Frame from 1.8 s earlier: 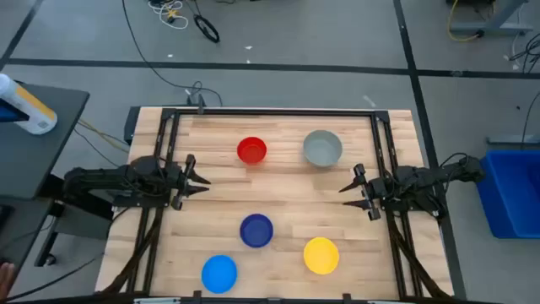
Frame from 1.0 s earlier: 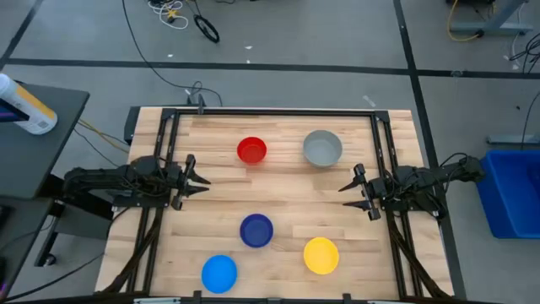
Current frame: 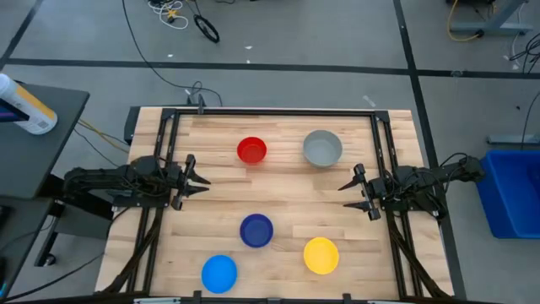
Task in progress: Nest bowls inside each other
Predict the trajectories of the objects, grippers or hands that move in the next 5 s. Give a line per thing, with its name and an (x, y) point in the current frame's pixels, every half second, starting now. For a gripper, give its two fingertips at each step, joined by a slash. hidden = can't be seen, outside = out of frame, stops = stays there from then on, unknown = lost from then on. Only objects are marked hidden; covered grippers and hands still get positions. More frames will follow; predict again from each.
robot's right gripper: (343, 206)/(338, 190) (343, 206)/(338, 190) (343, 205)/(339, 190) (347, 200)/(342, 187) (350, 197)/(345, 186) (350, 197)/(344, 186) (351, 196)/(345, 187) (338, 202)/(335, 194) (328, 221)/(326, 213) (320, 248)/(320, 238) (328, 244)/(330, 234)

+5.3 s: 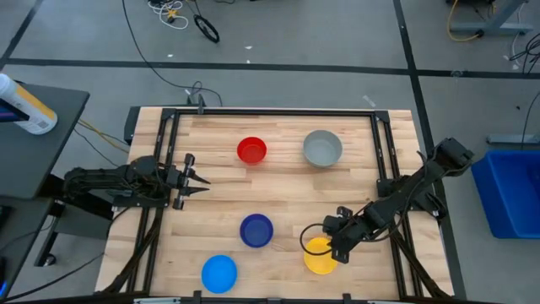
yellow bowl: (321, 256) (321, 256) (321, 256) (313, 236) (305, 217) (312, 182) (320, 151) (323, 147) (324, 150) stops
robot's right gripper: (329, 244)/(330, 234) (327, 244)/(328, 238) (325, 243)/(326, 237) (321, 240)/(321, 240) (306, 204)/(306, 204) (321, 166)/(321, 166) (331, 136)/(331, 136) (330, 138)/(330, 138) (331, 143)/(331, 143) (331, 145)/(333, 143) (325, 141)/(333, 136)

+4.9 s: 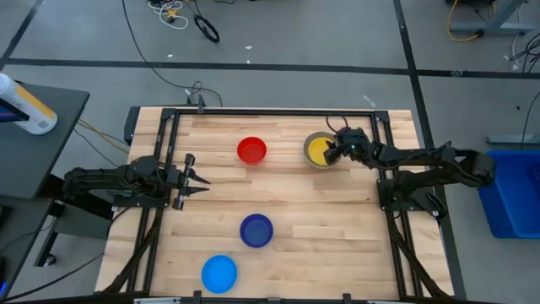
robot's left gripper: (211, 184)/(210, 190) (211, 184)/(209, 189) (210, 185)/(208, 191) (209, 187)/(207, 193) (209, 188)/(208, 193) (209, 188)/(207, 194) (210, 187)/(208, 192) (209, 186)/(208, 191) (209, 186)/(207, 191) (210, 183)/(208, 188) (216, 169)/(218, 178)
robot's right gripper: (327, 143)/(334, 138) (307, 155)/(311, 148) (306, 189)/(308, 179) (310, 203)/(310, 193) (331, 186)/(334, 176) (340, 204)/(338, 194) (329, 165)/(333, 155) (329, 162)/(333, 153) (328, 164)/(332, 155) (328, 166)/(332, 155) (327, 170)/(331, 158)

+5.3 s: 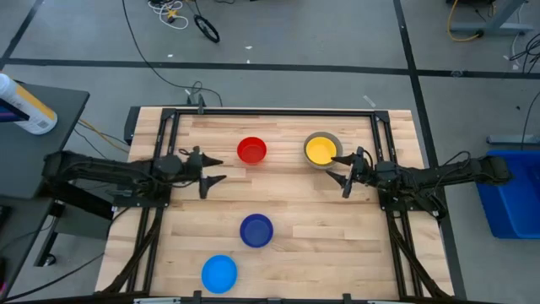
red bowl: (251, 150) (252, 150) (252, 150) (252, 151) (251, 151) (256, 153) (262, 154) (267, 154) (288, 153) (309, 149) (322, 151)
robot's left gripper: (224, 162)/(227, 176) (249, 160)/(253, 174) (256, 156)/(260, 169) (253, 159)/(257, 171) (257, 160)/(259, 172) (260, 167)/(260, 168) (267, 168)/(267, 168) (271, 168)/(271, 168) (291, 166)/(291, 167) (313, 166)/(313, 166) (322, 159)/(322, 159)
robot's right gripper: (326, 172)/(331, 159) (327, 174)/(332, 160) (326, 181)/(330, 166) (327, 180)/(330, 167) (327, 179)/(330, 167) (327, 179)/(330, 168) (328, 183)/(328, 172) (335, 178)/(336, 167) stops

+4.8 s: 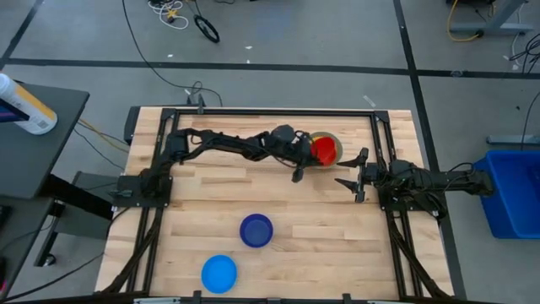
robot's left gripper: (323, 162)/(323, 163) (320, 159)/(320, 160) (321, 157)/(321, 159) (321, 152)/(322, 159) (316, 147)/(319, 155) (327, 150)/(328, 161) (326, 162)/(326, 169) (311, 183)/(310, 192) (272, 195)/(271, 209) (261, 204)/(260, 217) (260, 209)/(259, 222)

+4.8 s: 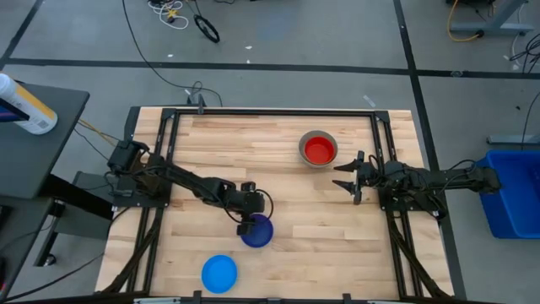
dark blue bowl: (256, 231) (257, 231) (258, 231) (275, 219) (291, 181) (305, 165) (316, 155) (316, 152) stops
robot's left gripper: (261, 207)/(260, 221) (261, 210)/(260, 218) (261, 213)/(261, 214) (278, 201)/(278, 201) (292, 165)/(292, 165) (303, 149)/(303, 149) (313, 139)/(313, 139) (319, 135)/(319, 135) (312, 134)/(312, 134) (312, 134)/(313, 138) (319, 123)/(324, 132)
robot's right gripper: (333, 181)/(334, 169) (333, 180)/(334, 169) (333, 179)/(334, 170) (333, 180)/(334, 170) (332, 179)/(334, 168) (334, 181)/(334, 169) (344, 172)/(346, 159) (343, 176)/(345, 162) stops

